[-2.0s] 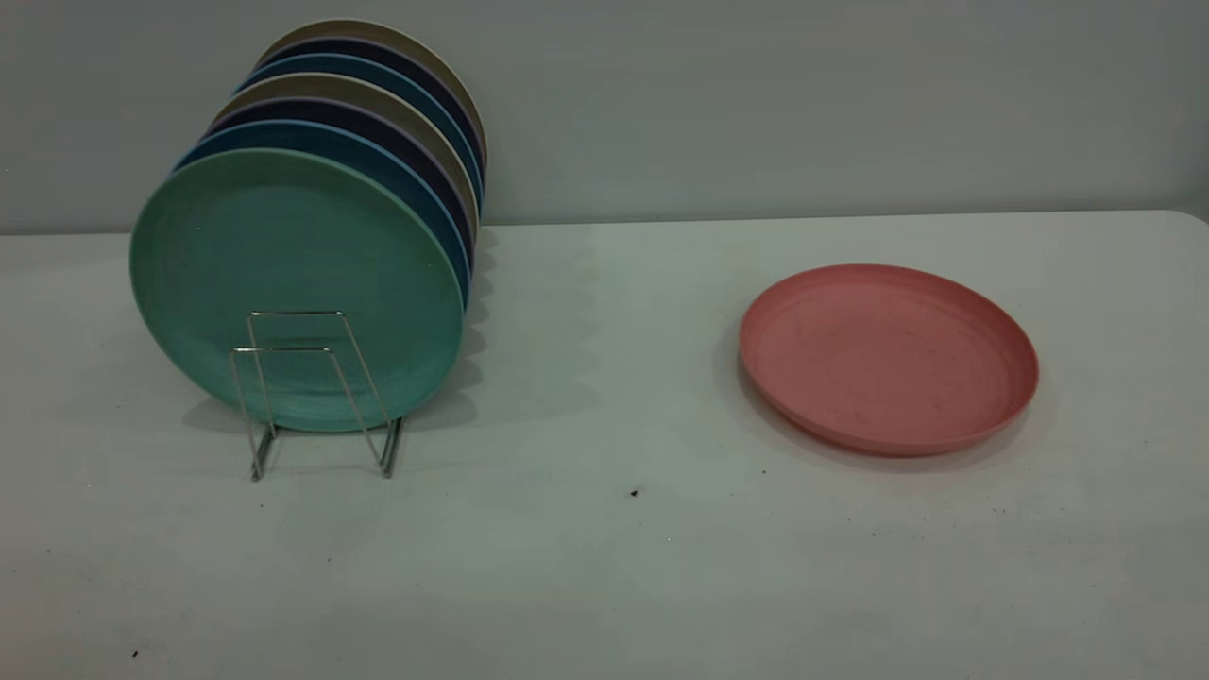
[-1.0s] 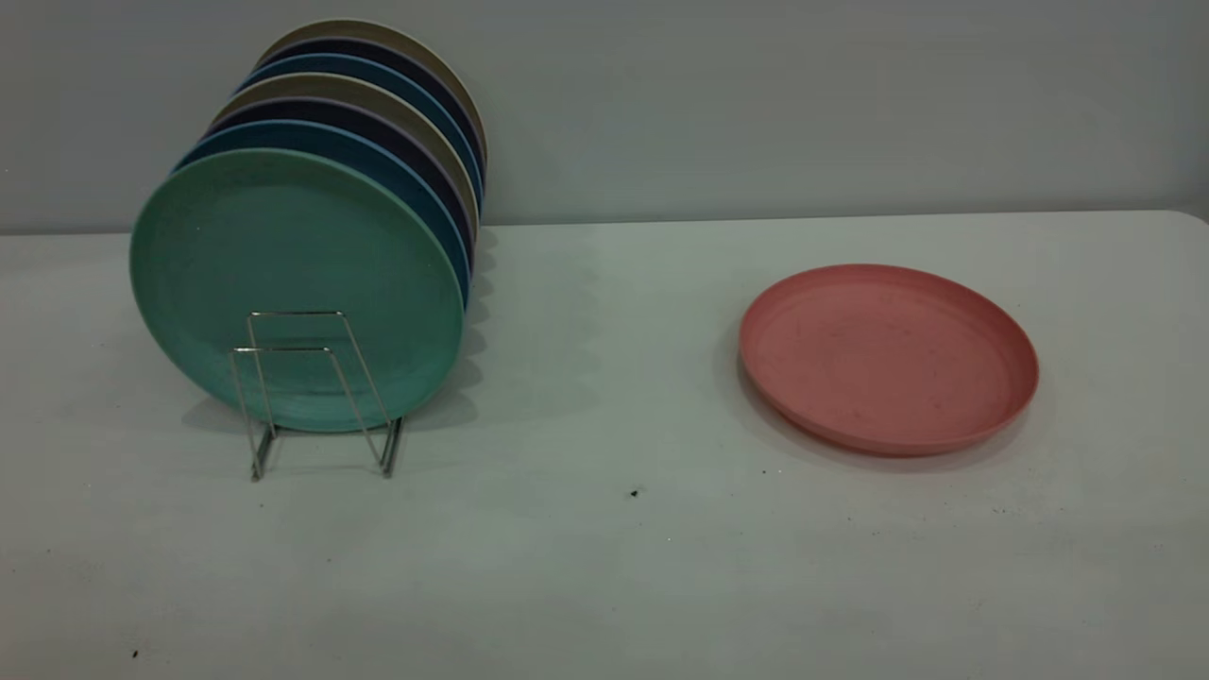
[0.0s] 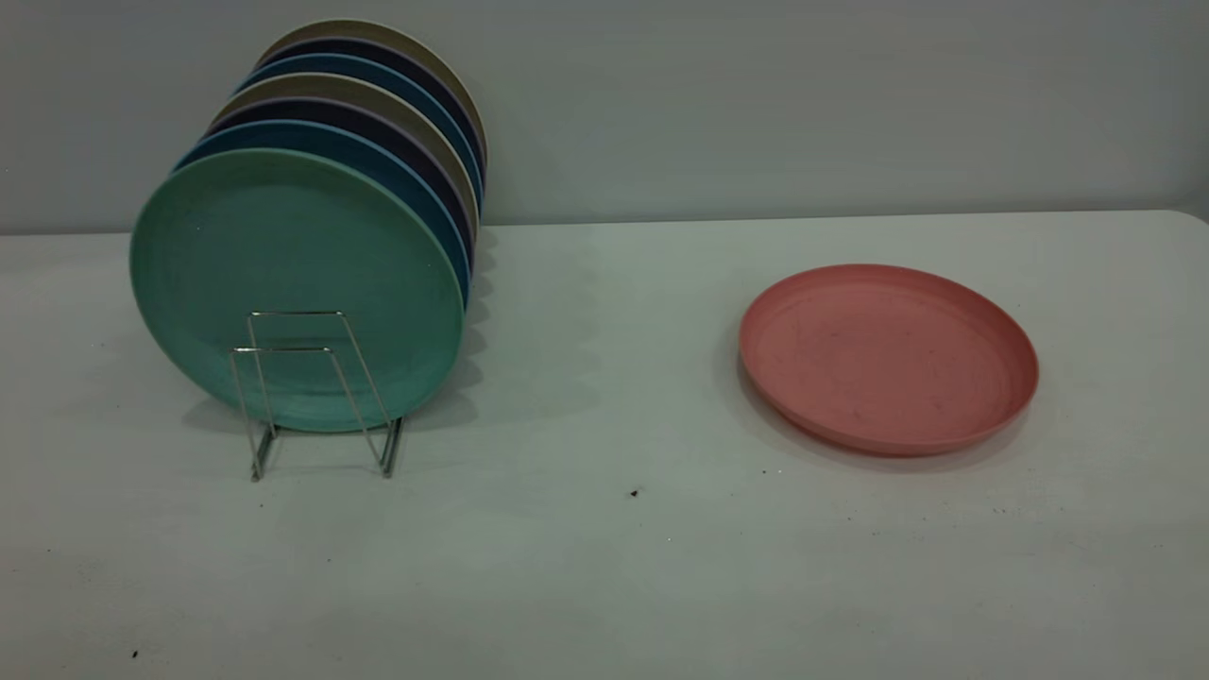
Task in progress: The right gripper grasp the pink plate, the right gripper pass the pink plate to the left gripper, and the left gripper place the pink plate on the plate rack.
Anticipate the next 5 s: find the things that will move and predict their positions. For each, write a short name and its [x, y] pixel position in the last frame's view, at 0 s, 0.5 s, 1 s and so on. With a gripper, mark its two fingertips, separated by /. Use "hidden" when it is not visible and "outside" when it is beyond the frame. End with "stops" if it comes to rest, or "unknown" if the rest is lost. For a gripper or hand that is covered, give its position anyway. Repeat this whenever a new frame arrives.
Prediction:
pink plate: [888, 359] [888, 359] [888, 359] [888, 359] [888, 359] [888, 359] [888, 359] [888, 359] [881, 359] [880, 354] [808, 336]
robot's left gripper: outside outside outside outside outside outside outside outside outside outside [141, 212]/[182, 164]
robot's right gripper: outside outside outside [1053, 231]/[1102, 253] [1073, 336]/[1115, 362] [1054, 346]/[1093, 372] [1024, 346]/[1058, 367] [995, 356]/[1031, 373] [993, 380]/[1005, 387] [999, 344]/[1000, 345] [937, 307]/[938, 308]

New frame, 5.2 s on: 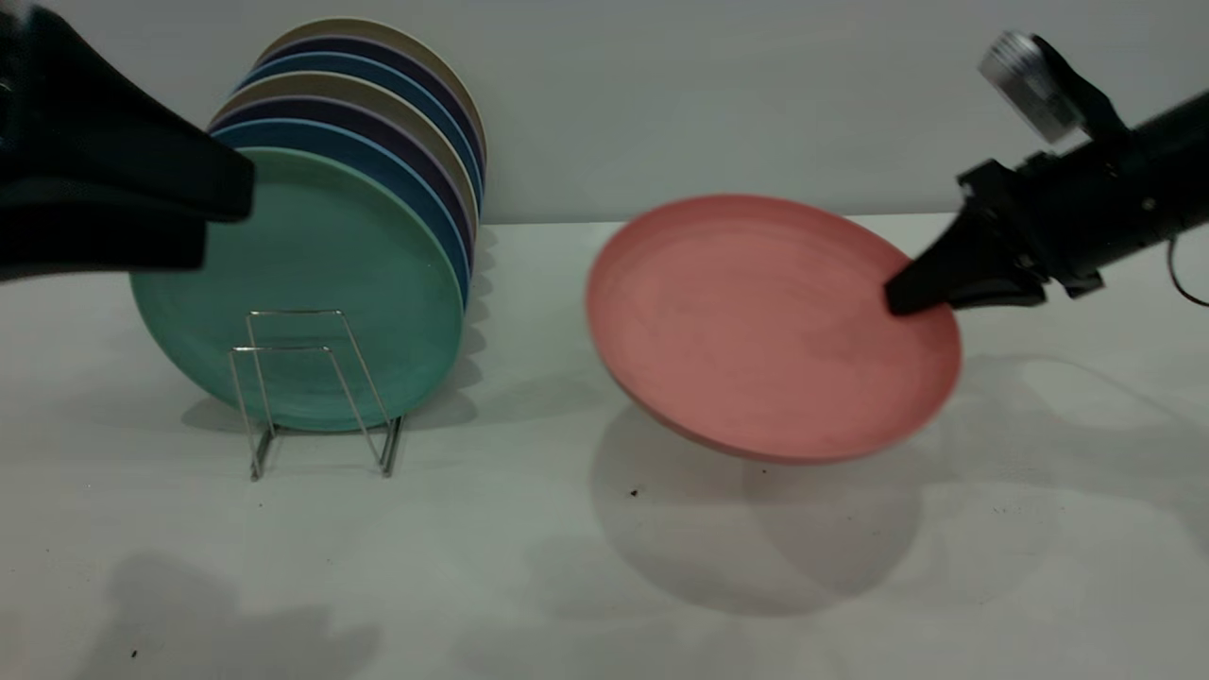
pink plate: [774, 329] [645, 312] [567, 315] [458, 329] [405, 337] [402, 345] [377, 350] [291, 297] [199, 186] [193, 114] [213, 138]
robot's left gripper: [208, 239]/[248, 191] [275, 263]/[312, 216] [315, 283]/[348, 236] [324, 321]/[358, 277] [334, 308]/[344, 296] [336, 308]/[345, 297] [331, 306]/[341, 298] [264, 245]/[274, 245] [209, 69]/[204, 82] [216, 9]/[210, 27] [235, 44]/[231, 61]
robot's right gripper: [894, 302]/[895, 303] [776, 285]/[777, 285] [723, 289]/[724, 289] [614, 299]/[615, 300] [569, 276]/[577, 282] [672, 199]/[700, 248] [921, 285]/[955, 332] [1131, 355]/[1203, 370] [1156, 357]/outside stops

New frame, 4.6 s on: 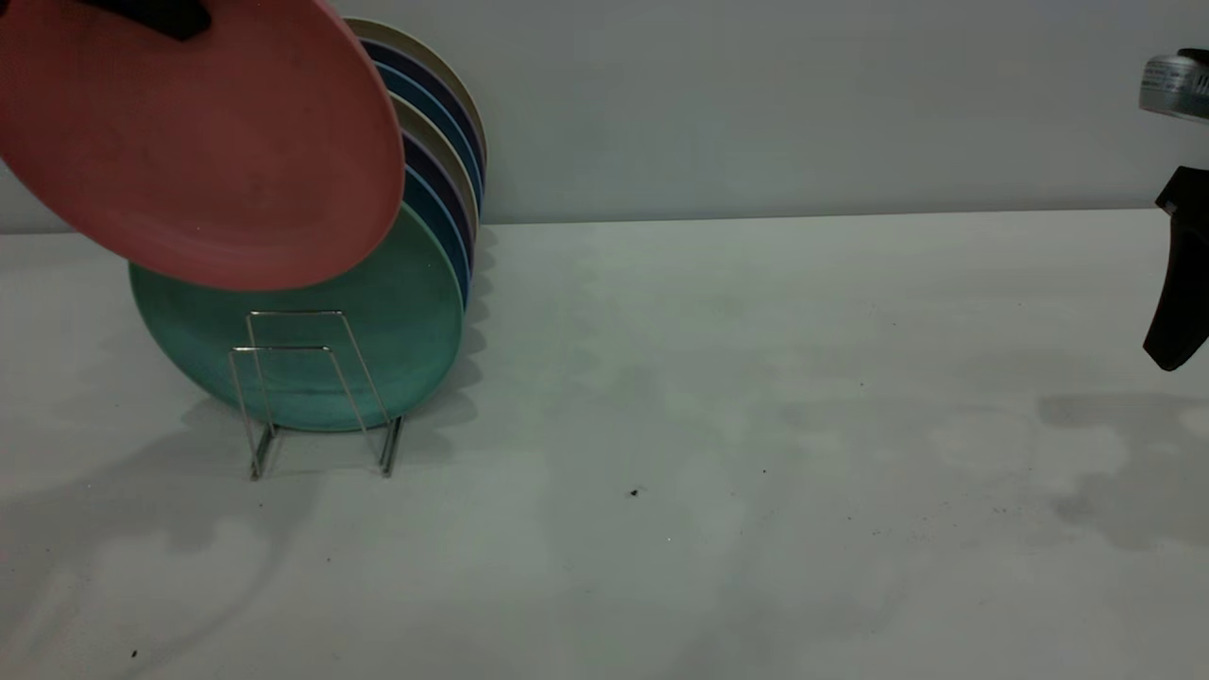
pink plate: [193, 106] [216, 143] [238, 180] [250, 220] [255, 271] [276, 313] stops
robot's left gripper: [216, 4]/[211, 21] [238, 44]/[234, 61] [268, 77]/[264, 93] [285, 138]/[282, 153] [275, 173]/[272, 187] [261, 160]/[255, 213] [223, 60]/[216, 117] [35, 45]/[109, 32] outside outside outside
robot's right gripper: [1155, 356]/outside [1153, 353]/outside [1152, 353]/outside [1152, 352]/outside [1152, 352]/outside [1150, 351]/outside [1146, 348]/outside [1063, 407]/[1134, 398] outside outside outside

